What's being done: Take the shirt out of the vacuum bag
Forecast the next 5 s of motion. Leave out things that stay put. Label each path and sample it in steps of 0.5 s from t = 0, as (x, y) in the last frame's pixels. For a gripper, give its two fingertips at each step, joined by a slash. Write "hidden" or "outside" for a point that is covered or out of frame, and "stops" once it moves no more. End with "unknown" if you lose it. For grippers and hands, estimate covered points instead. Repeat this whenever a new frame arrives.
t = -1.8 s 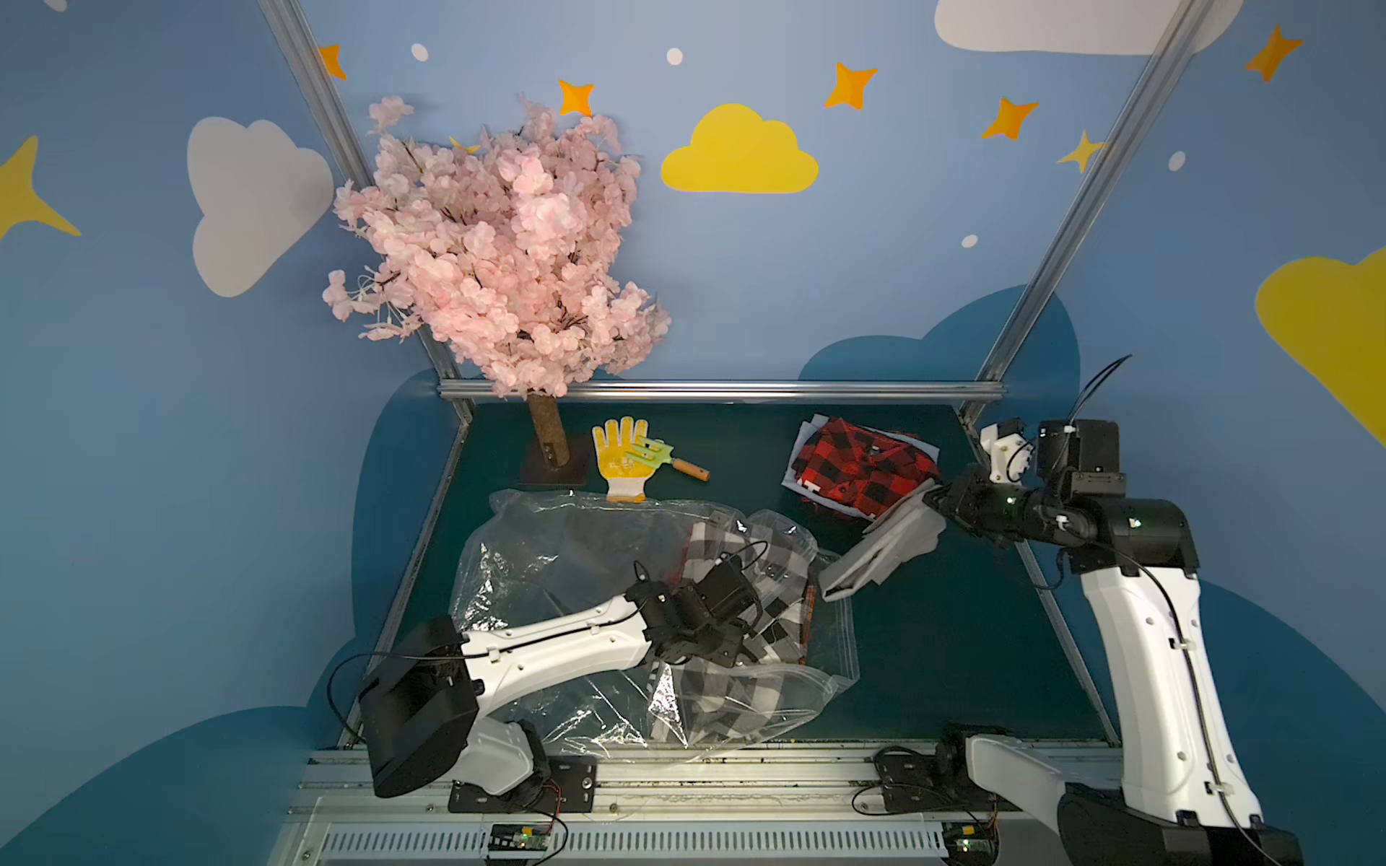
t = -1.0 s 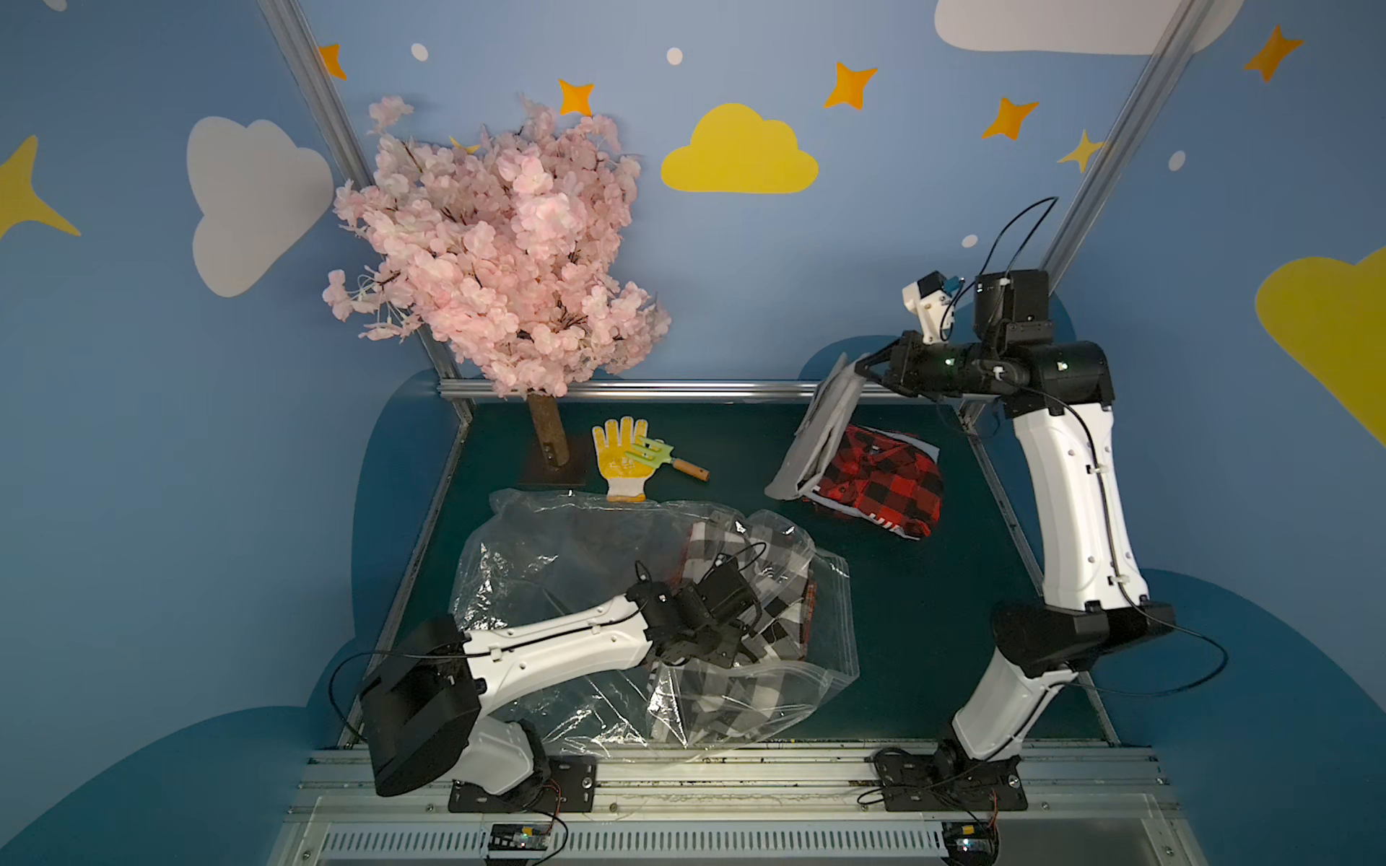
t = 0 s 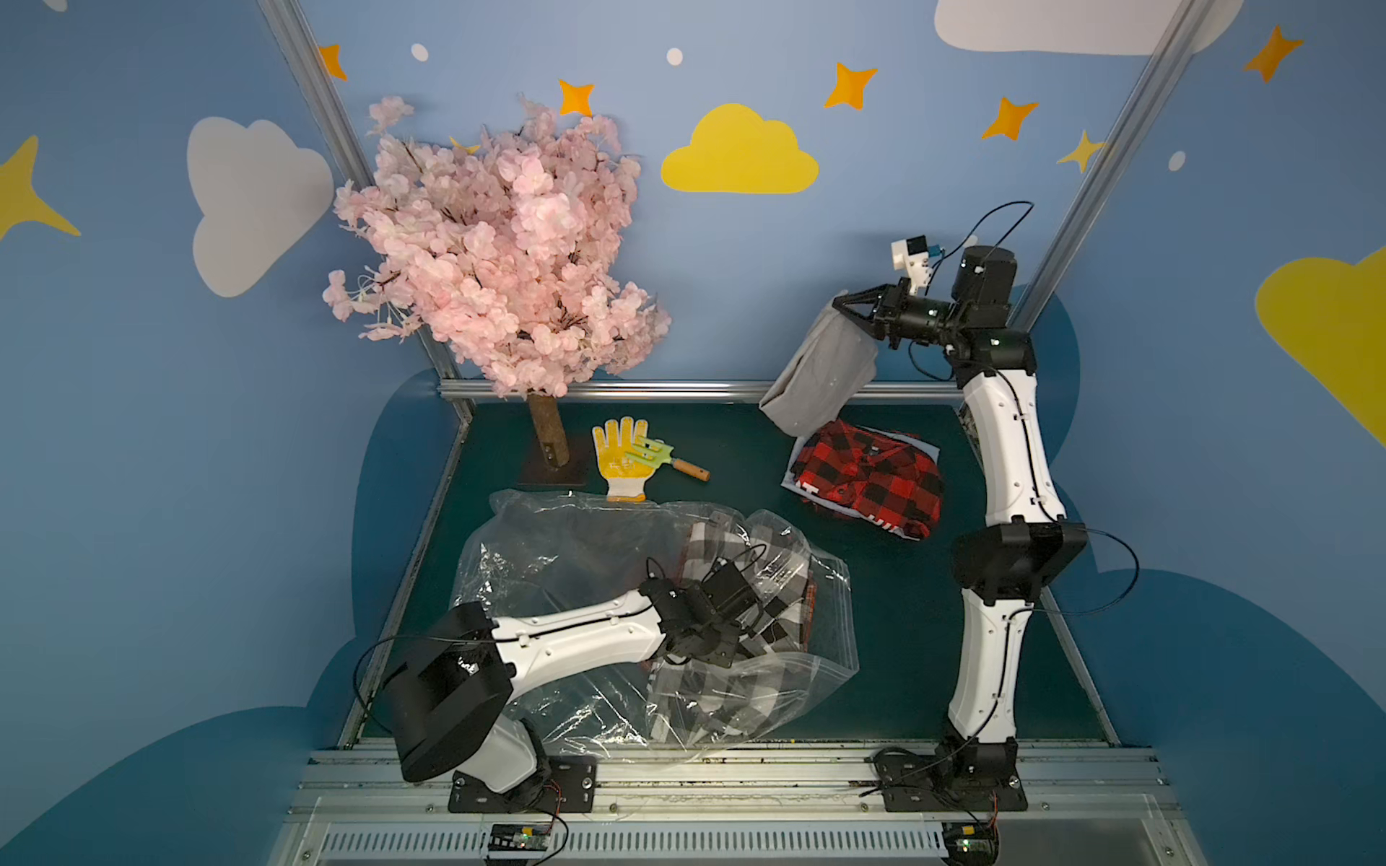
grey shirt: (821, 372) (815, 419) (832, 423) (858, 427) (877, 448) (883, 471) stops
left gripper: (758, 652)/(767, 643) (765, 648)/(774, 639) (770, 646)/(779, 637) (773, 643)/(781, 635) (774, 643)/(783, 634) (777, 643)/(786, 634) (779, 639)/(786, 631) (780, 639)/(786, 630) (765, 618)/(773, 609) (736, 600)/(743, 591) (728, 615)/(735, 607)
right gripper: (834, 299)/(836, 307) (854, 357)/(856, 365) (884, 365)/(886, 373) (926, 379)/(927, 388) (967, 418)/(969, 436) (998, 460)/(999, 498) (915, 512)/(918, 546) (835, 604)/(841, 631) (787, 596)/(795, 615) (762, 576)/(771, 589) (759, 599)/(770, 614)

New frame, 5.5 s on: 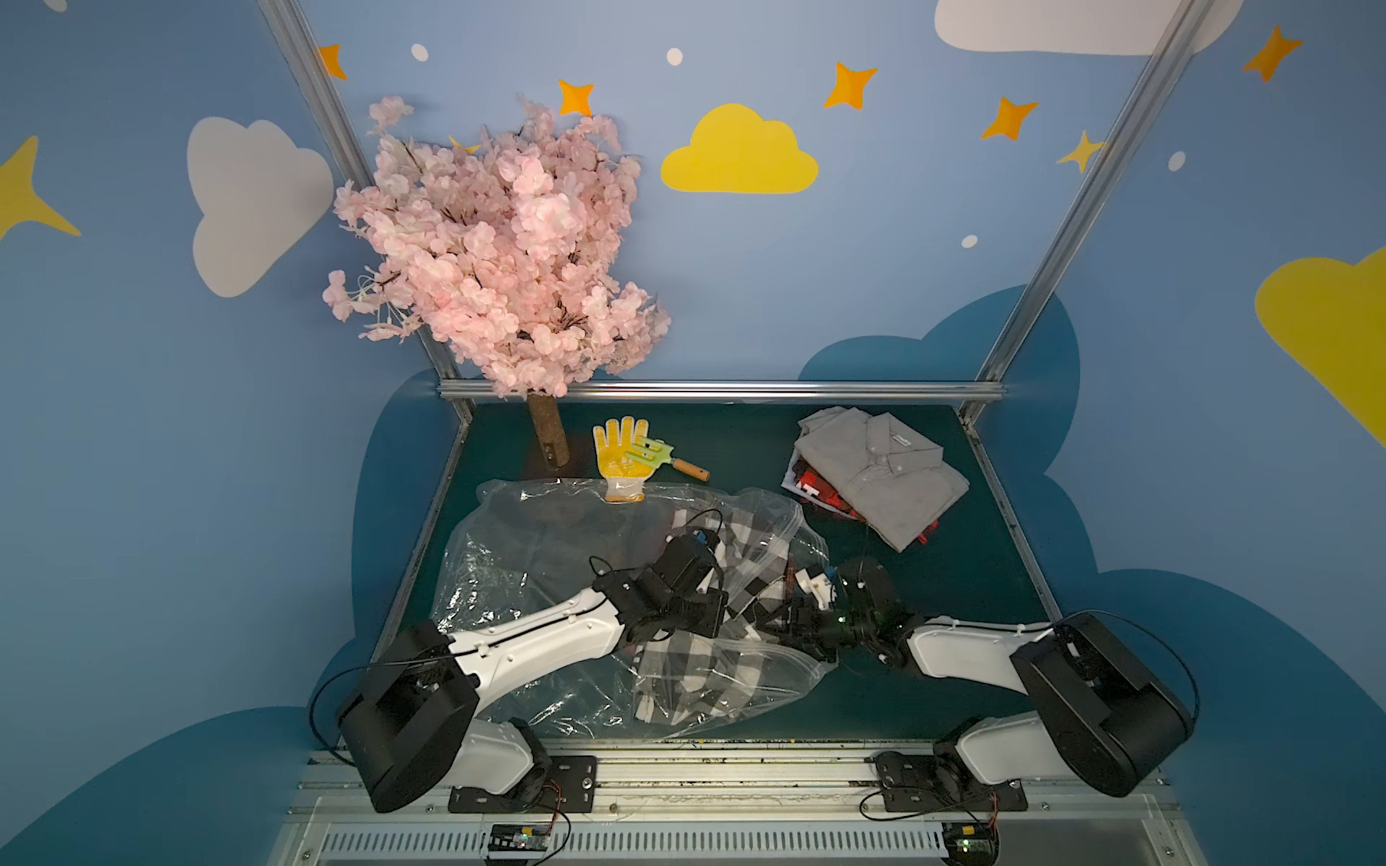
black and white checked shirt: (717, 613) (715, 613) (710, 617) (705, 615) (709, 615) (733, 615) (738, 608) (751, 602) stops
orange plaid shirt: (725, 608) (723, 608) (719, 613) (716, 611) (718, 611) (736, 614) (743, 611) (752, 607) stops
left gripper: (721, 630)/(728, 621) (719, 630)/(725, 621) (717, 632)/(723, 624) (713, 634)/(720, 625) (709, 636)/(716, 627) (710, 638)/(716, 629) (708, 639)/(715, 630) (700, 646)/(707, 638) (703, 653)/(709, 645) stops
right gripper: (756, 621)/(769, 637) (758, 632)/(769, 645) (756, 658)/(769, 669) (732, 660)/(740, 671) (735, 656)/(742, 666) (767, 641)/(774, 650) (777, 624)/(784, 632) (799, 585)/(806, 595) (809, 586)/(817, 602) (805, 588)/(815, 611) (794, 577)/(808, 599)

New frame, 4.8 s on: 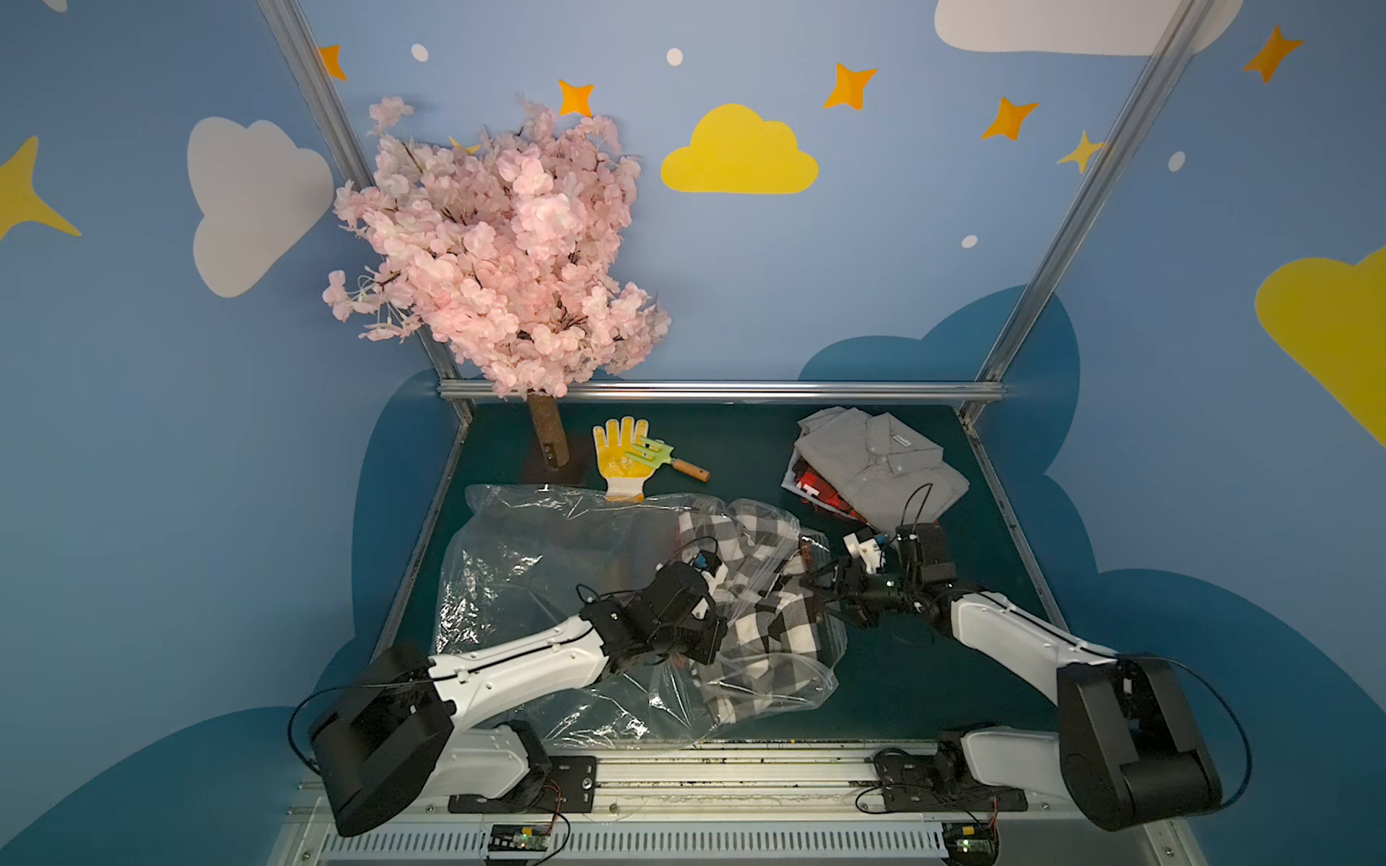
right gripper: (799, 578)/(812, 604) (795, 572)/(807, 586) (819, 564)/(824, 573) (841, 563)/(849, 578) (844, 596)/(858, 622) (835, 644)/(850, 668) (831, 646)/(845, 666) (829, 638)/(840, 658) (822, 637)/(832, 658) (815, 643)/(825, 664) (820, 633)/(828, 649)

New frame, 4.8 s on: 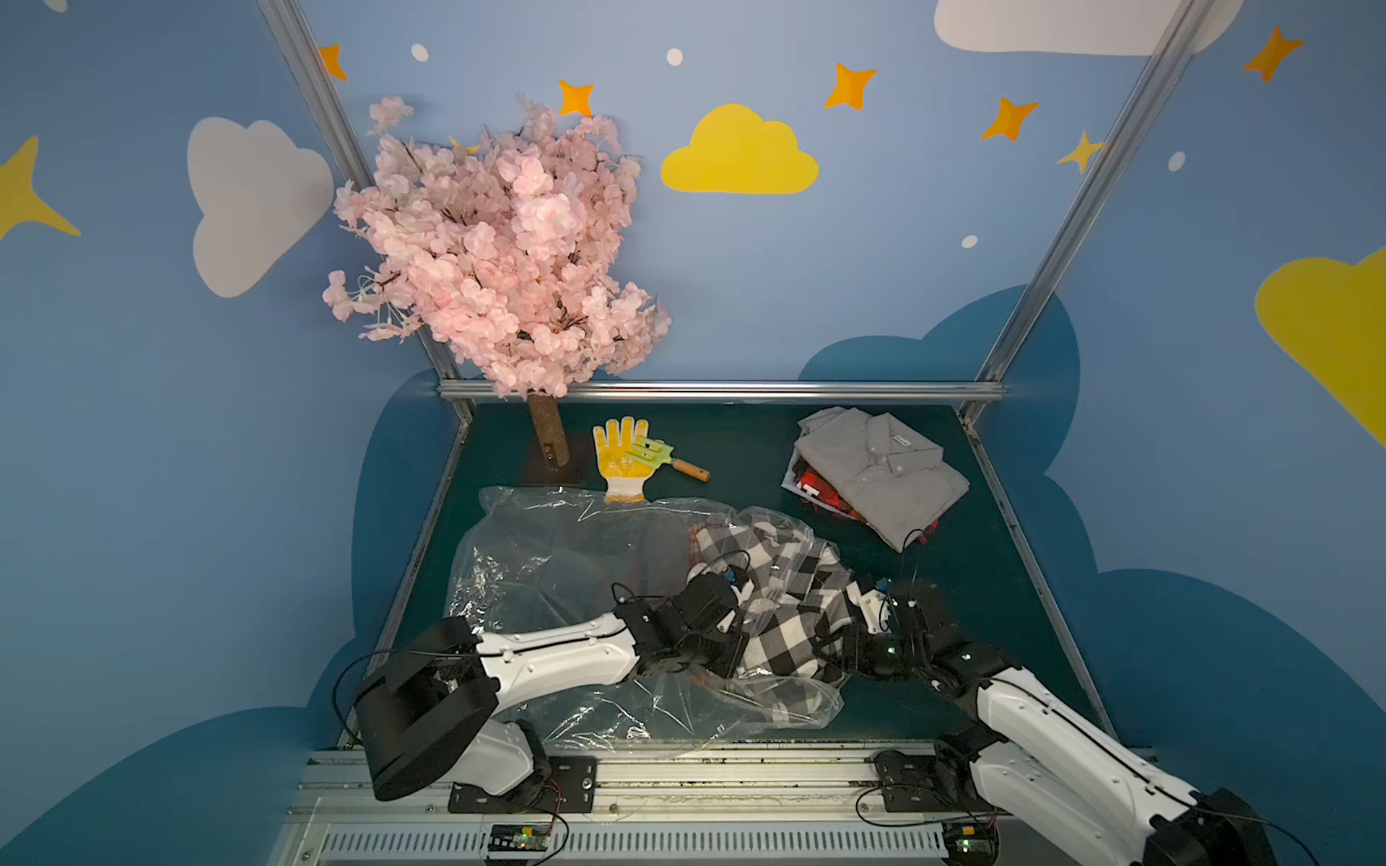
black and white checked shirt: (777, 606) (782, 601) (804, 590) (840, 546) (845, 468) (823, 388) (813, 371) (811, 382) (835, 388) (849, 399) (863, 428)
right gripper: (816, 643)/(825, 660) (826, 617)/(832, 631) (841, 583)/(844, 596) (858, 520)/(860, 533) (850, 421)/(852, 432) (839, 348)/(841, 359) (834, 323)/(836, 334) (838, 340)/(840, 351) (870, 358)/(872, 369) (897, 369)/(900, 380) (909, 412)/(911, 423)

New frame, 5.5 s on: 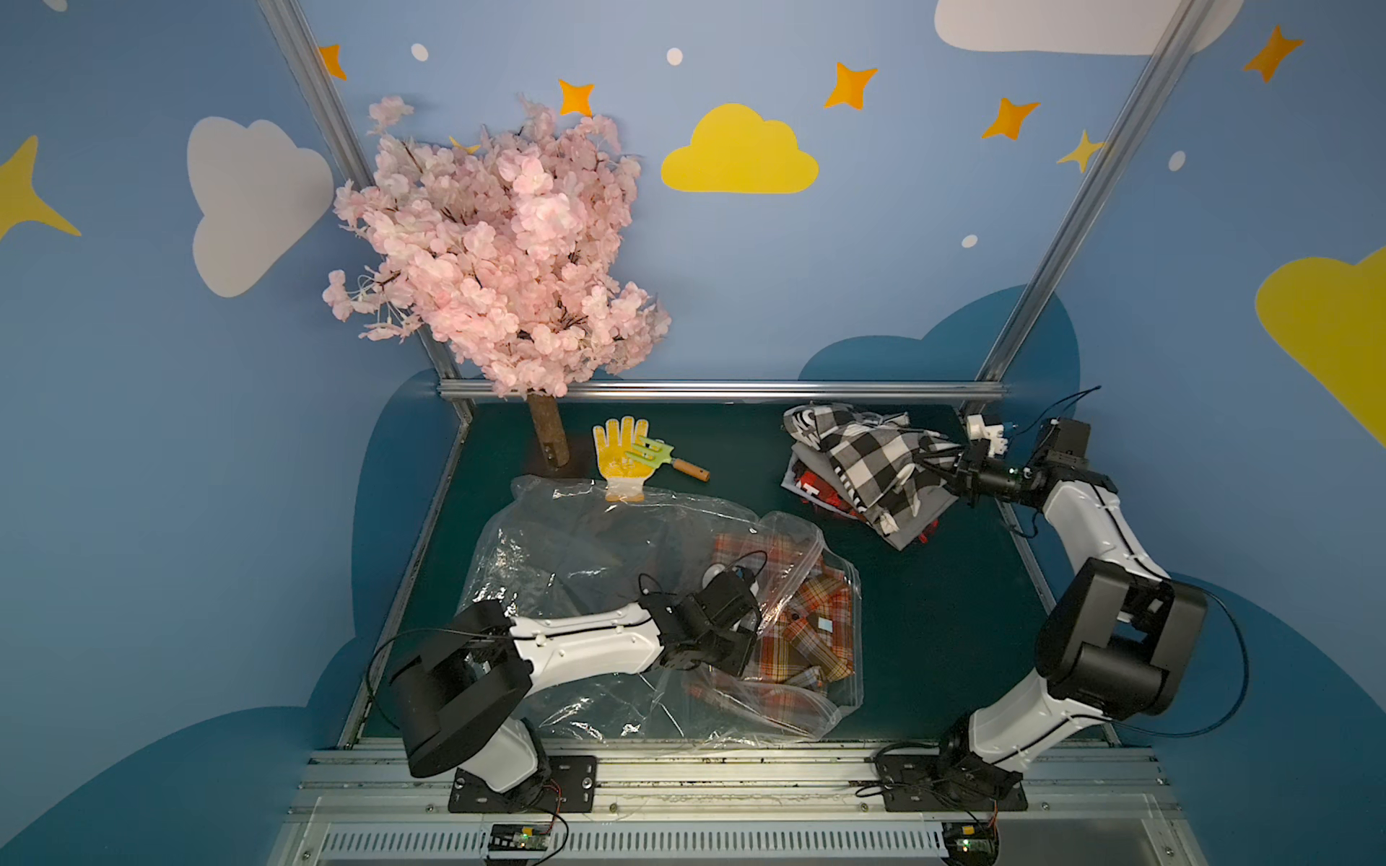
black and white checked shirt: (875, 461) (888, 483) stops
right gripper: (916, 459)/(918, 470) (933, 504)/(936, 515) (964, 481)/(974, 511) (966, 500)/(979, 541) (950, 525)/(960, 566) (912, 567)/(920, 611) (905, 548)/(912, 580) (925, 537)/(929, 548) (959, 513)/(963, 526) (946, 528)/(953, 550) (903, 569)/(912, 593)

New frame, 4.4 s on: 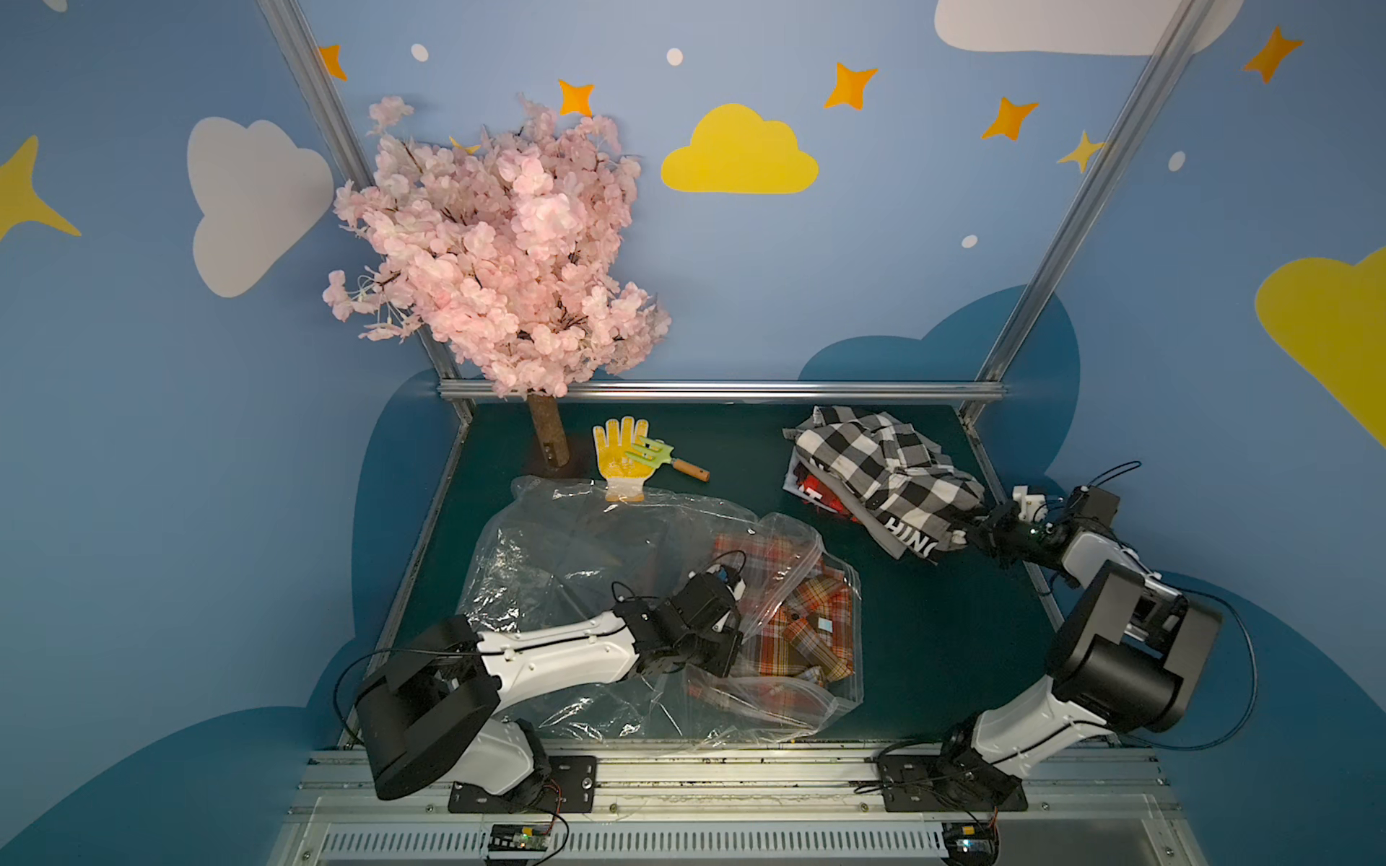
orange plaid shirt: (777, 628) (777, 628) (776, 628) (775, 628) (775, 628) (774, 628) (769, 624) (783, 624) (800, 621) (821, 613) (836, 608)
right gripper: (955, 520)/(961, 541) (912, 561)/(920, 585) (868, 602)/(879, 628) (825, 643)/(838, 671) (803, 674)/(822, 695) (790, 669)/(808, 691) (794, 667)/(802, 678) (821, 647)/(828, 656) (848, 623)/(855, 632) (868, 589)/(874, 598) (884, 567)/(890, 578)

